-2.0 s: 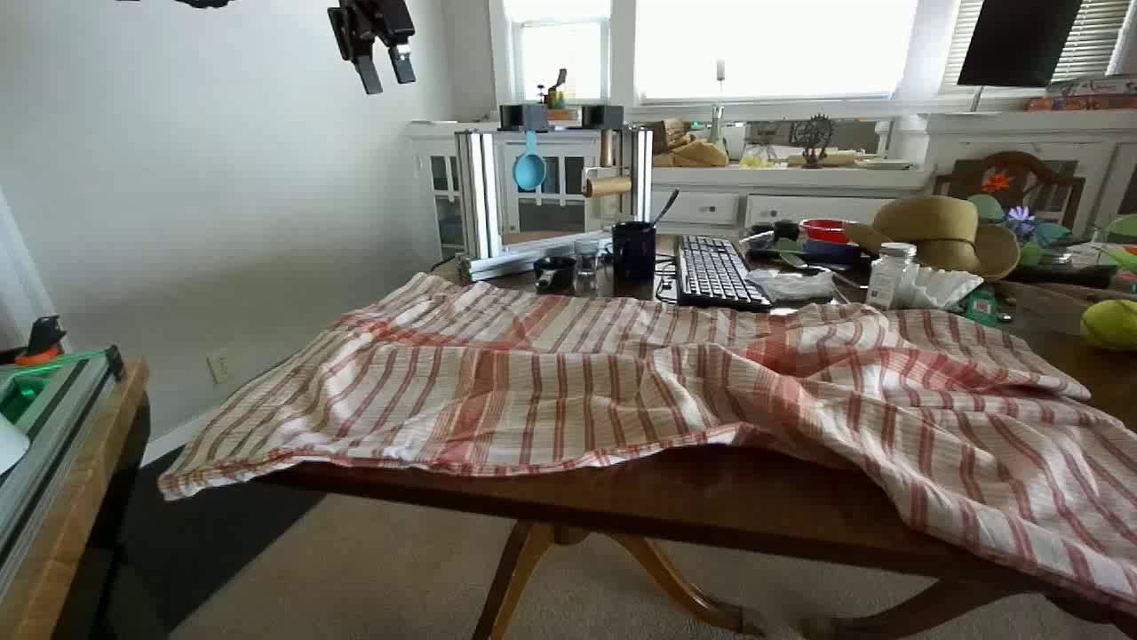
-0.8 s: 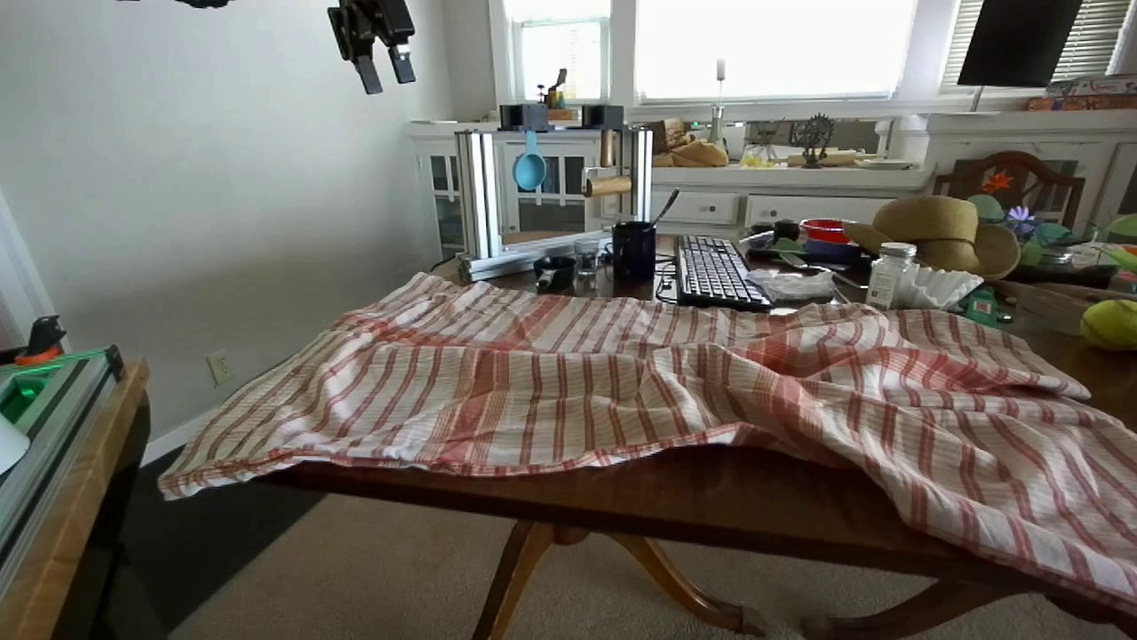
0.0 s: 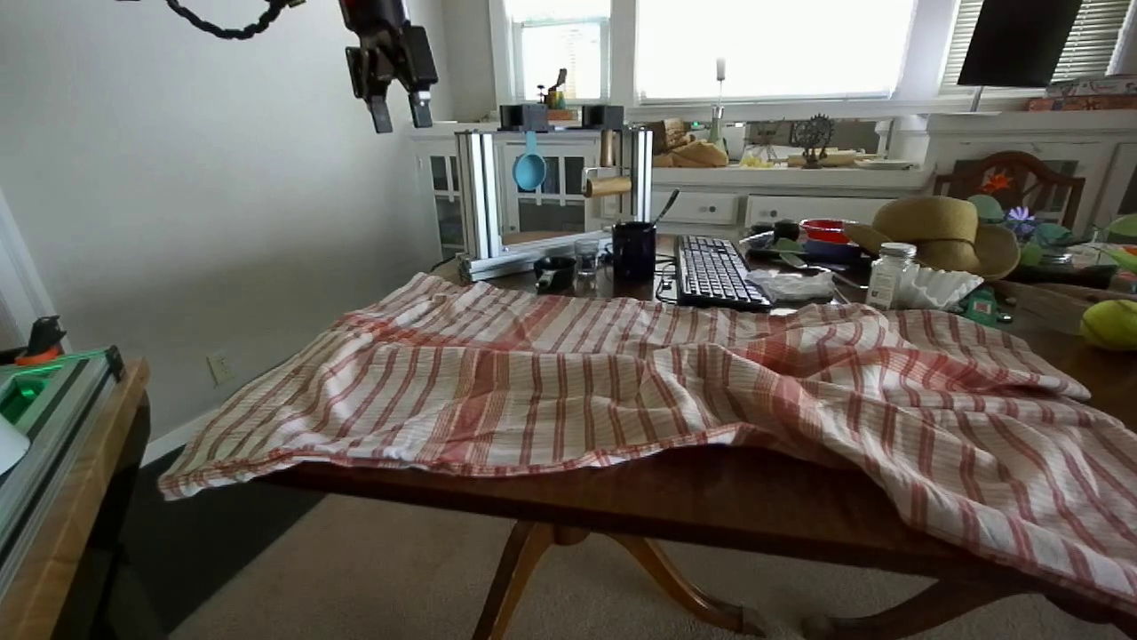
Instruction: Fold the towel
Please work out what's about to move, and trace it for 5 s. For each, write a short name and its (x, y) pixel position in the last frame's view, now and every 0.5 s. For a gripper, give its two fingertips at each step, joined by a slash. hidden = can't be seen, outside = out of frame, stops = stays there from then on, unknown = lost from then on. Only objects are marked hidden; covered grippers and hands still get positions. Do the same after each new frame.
gripper: (424, 127)/(387, 133) (437, 210)/(385, 208) (443, 266)/(385, 265) (445, 280)/(389, 278) (445, 280)/(389, 278) (445, 280)/(389, 278) (445, 280)/(389, 278) (443, 286)/(388, 285) (428, 308)/(377, 305) (416, 323)/(383, 320) (402, 320)/(397, 320)

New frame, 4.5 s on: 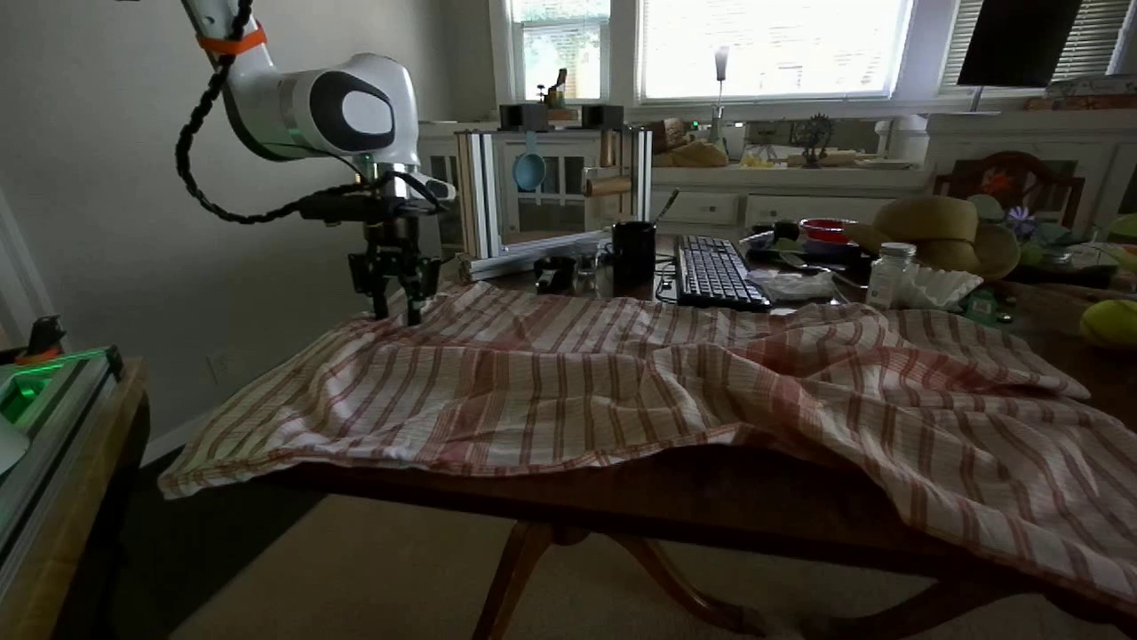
red and white striped towel: (689, 391) (688, 389) (686, 387) (678, 381) (655, 375) (617, 374) (609, 367) (620, 358) (635, 356) (661, 365) (690, 379)
gripper: (415, 323)/(384, 321) (400, 319)/(396, 319) (381, 281)/(377, 281) (372, 189)/(368, 189) (329, 158)/(324, 158) (296, 162)/(290, 162) (308, 131)/(303, 130) (355, 24)/(348, 23) outside outside (685, 58)/(677, 61)

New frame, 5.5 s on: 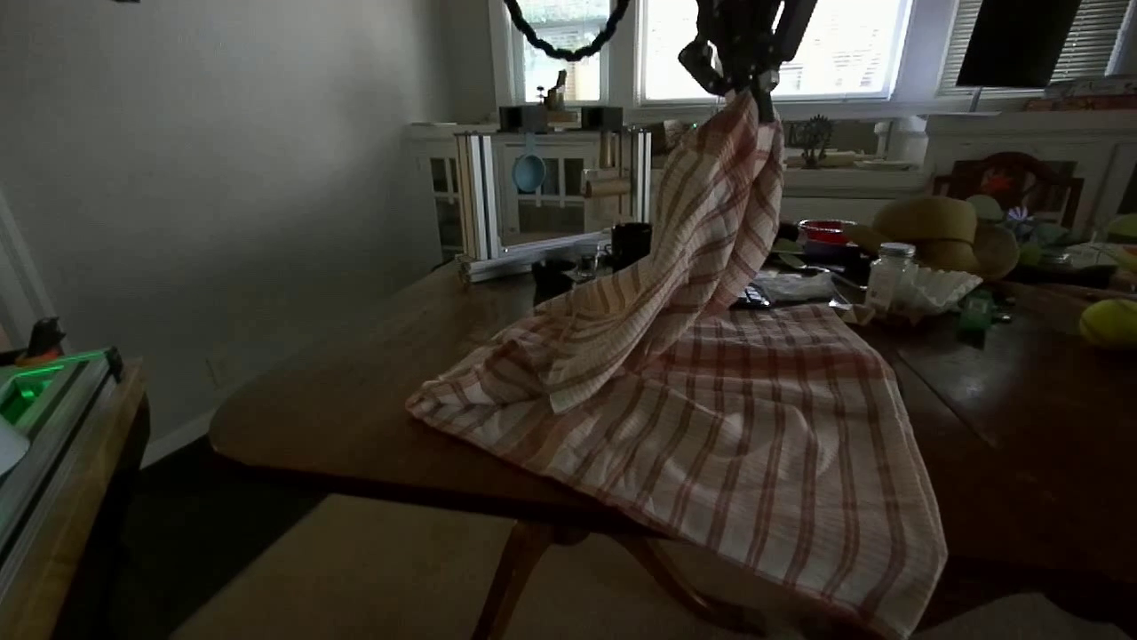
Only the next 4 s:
red and white striped towel: (718, 391) (730, 394) (743, 399) (757, 417) (758, 425) stops
gripper: (766, 120)/(759, 123) (775, 118)/(767, 122) (848, 148)/(840, 152) (883, 232)/(875, 235) (908, 291)/(899, 293) (961, 206)/(899, 229) (858, 174)/(774, 206) (748, 194)/(674, 214) (698, 187)/(629, 203)

